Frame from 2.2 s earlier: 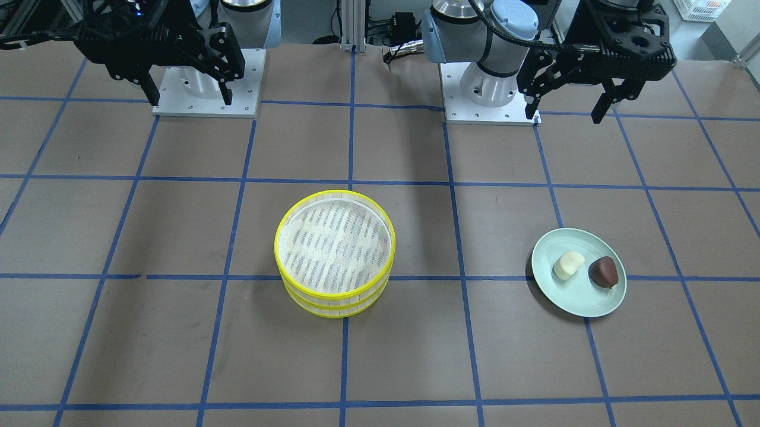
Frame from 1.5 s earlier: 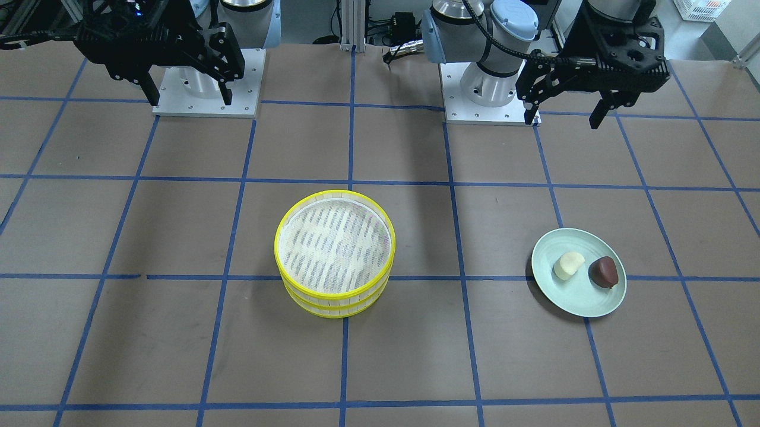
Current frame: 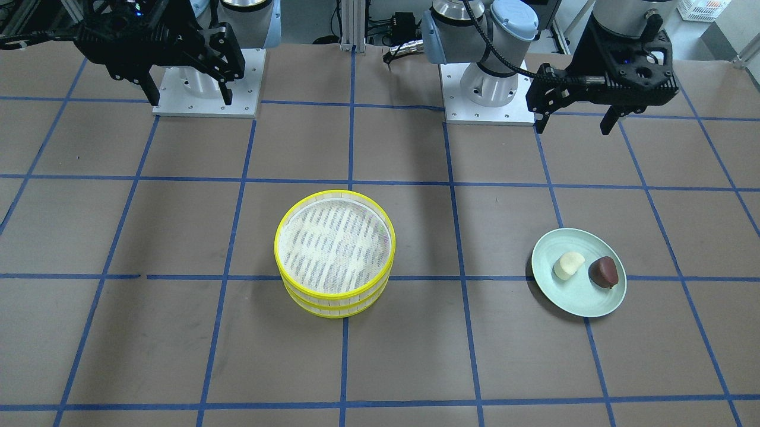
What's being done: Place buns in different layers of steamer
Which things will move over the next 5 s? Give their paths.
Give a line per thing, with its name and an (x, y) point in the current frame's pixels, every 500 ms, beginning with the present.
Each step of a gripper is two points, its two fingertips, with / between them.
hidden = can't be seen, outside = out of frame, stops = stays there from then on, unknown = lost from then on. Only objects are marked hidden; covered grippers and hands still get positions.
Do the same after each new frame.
yellow-rimmed steamer layer: (335, 249) (335, 249) (335, 249) (335, 249) (335, 249) (335, 249) (335, 249) (336, 245) (338, 241) (323, 225) (289, 190)
white bun: (569, 264) (569, 264) (569, 264) (569, 264) (569, 264) (569, 264) (569, 264) (569, 264) (569, 264) (581, 273) (527, 269)
robot's left gripper: (599, 132)/(540, 132) (602, 135)/(545, 134) (624, 161)/(569, 159) (616, 206)/(566, 196) (608, 238)/(563, 225) (602, 258)/(561, 241) (595, 270)/(558, 248) (587, 274)/(554, 251) (578, 273)/(554, 256) (582, 270)/(575, 266) (565, 272)/(561, 270)
robot's right gripper: (227, 104)/(159, 105) (227, 104)/(160, 105) (221, 104)/(152, 104) (226, 138)/(159, 137) (265, 200)/(206, 198) (293, 219)/(243, 218) (297, 226)/(253, 226) (296, 234)/(261, 234) (280, 236)/(276, 236) (265, 224)/(261, 223) (203, 164)/(198, 164)

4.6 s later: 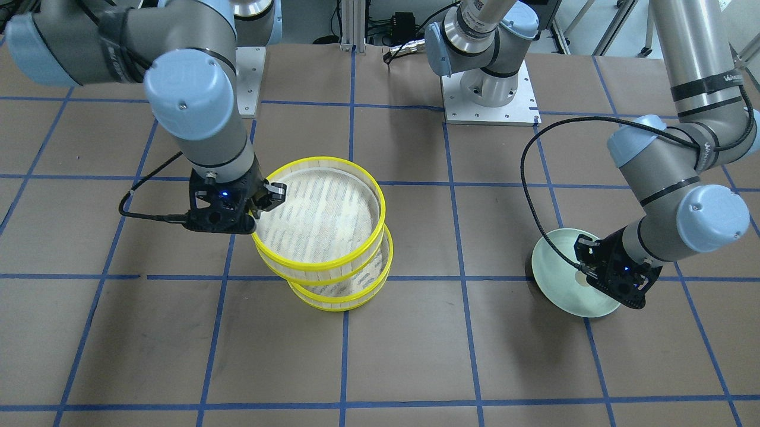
yellow-rimmed steamer layer: (319, 221) (280, 181) (240, 141) (220, 121) (220, 121) (220, 121) (220, 122) (236, 139) (287, 191) (336, 241) (337, 240)
white bun: (584, 275) (510, 267) (435, 259) (397, 255) hidden hidden (357, 272) (357, 272) hidden hidden hidden
robot's left gripper: (586, 271)/(579, 267) (547, 271)/(543, 269) (441, 258)/(436, 256) (375, 246)/(370, 244) (352, 245)/(348, 243) (372, 254)/(335, 234) (406, 255)/(361, 236) (472, 260)/(423, 245) (579, 260)/(526, 251) (629, 253)/(580, 250) (631, 260)/(586, 259)
robot's right gripper: (255, 213)/(250, 213) (183, 150)/(177, 149) (147, 123)/(142, 123) (148, 119)/(142, 119) (148, 120)/(142, 120) (148, 120)/(142, 120) (149, 121)/(143, 121) (152, 138)/(146, 138) (217, 216)/(212, 216) (272, 240)/(267, 240) (275, 240)/(270, 240)

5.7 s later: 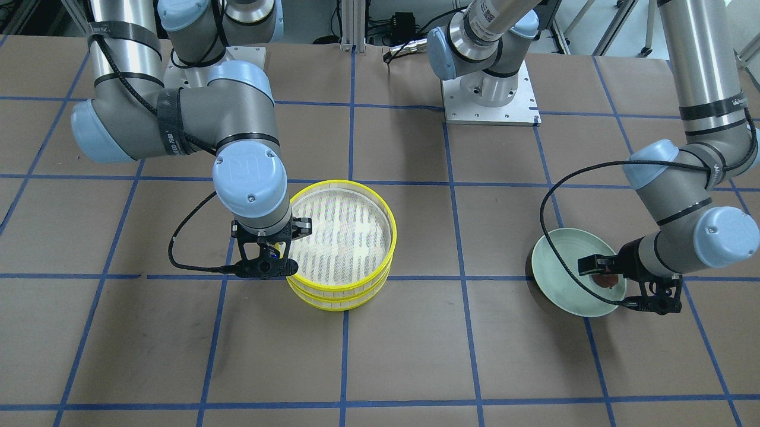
brown bun: (604, 272) (604, 272) (603, 273) (604, 274) (607, 268) (611, 259) (609, 250) (569, 245) (504, 239) (413, 232) (341, 225)
robot's left gripper: (621, 273)/(581, 271) (613, 272)/(577, 270) (606, 272)/(581, 270) (600, 270)/(592, 270) (605, 272)/(597, 271) (616, 264)/(610, 264) (607, 246)/(601, 245) (582, 244)/(576, 244) (498, 236)/(492, 236) (394, 222)/(388, 221) (339, 226)/(332, 224)
robot's right gripper: (278, 238)/(273, 239) (278, 237)/(274, 238) (279, 237)/(274, 237) (279, 237)/(275, 237) (279, 237)/(275, 237) (279, 238)/(275, 238) (284, 237)/(269, 238) (284, 202)/(233, 203) (240, 111)/(174, 108) (229, 101)/(161, 98) (222, 102)/(153, 102)

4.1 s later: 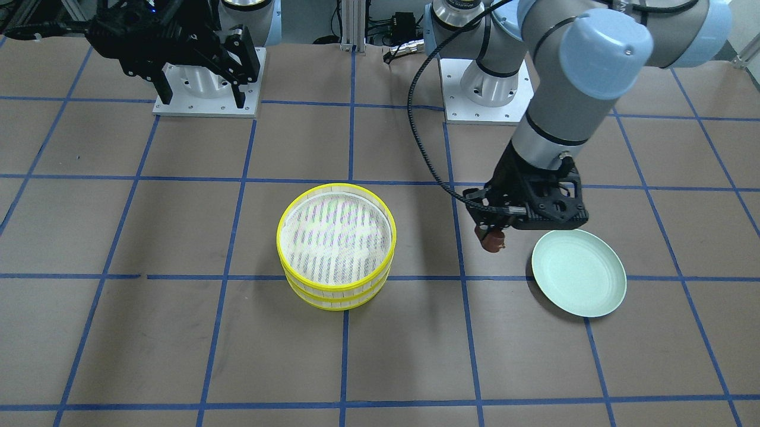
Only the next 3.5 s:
brown bun: (493, 238) (403, 231) (341, 224) (338, 217) (335, 210) stops
robot's left gripper: (487, 235)/(481, 235) (383, 220)/(377, 219) (342, 227)/(327, 223) (358, 225)/(309, 210) (409, 224)/(357, 213) (528, 206)/(472, 199) (601, 178)/(544, 177) (603, 166)/(544, 166)
robot's right gripper: (239, 108)/(172, 104) (228, 101)/(160, 98) (222, 102)/(153, 102) (223, 102)/(153, 103) stops

